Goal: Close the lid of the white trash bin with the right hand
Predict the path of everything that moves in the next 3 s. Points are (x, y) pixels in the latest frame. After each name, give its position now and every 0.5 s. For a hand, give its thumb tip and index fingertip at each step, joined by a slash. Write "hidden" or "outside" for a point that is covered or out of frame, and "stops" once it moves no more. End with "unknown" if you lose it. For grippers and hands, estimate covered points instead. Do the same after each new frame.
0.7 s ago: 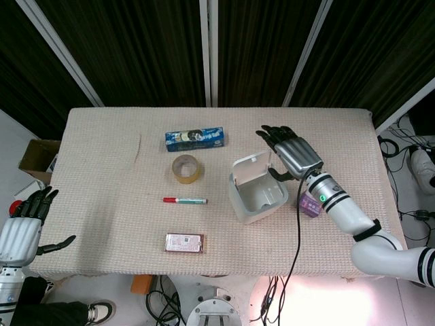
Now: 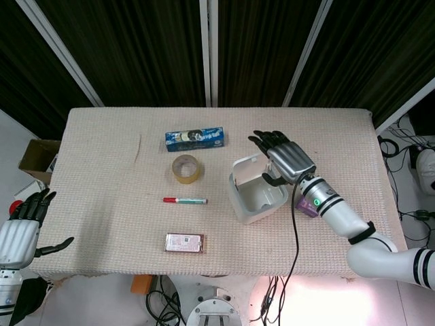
white trash bin lid: (251, 168) (251, 170) (252, 176) (257, 184) (258, 188) stops
right robot hand: (263, 175)/(249, 138) (263, 179)/(248, 143) (273, 195)/(255, 160) (293, 216)/(270, 187) (288, 225)/(265, 199) (286, 225)/(264, 200) (290, 219)/(268, 192)

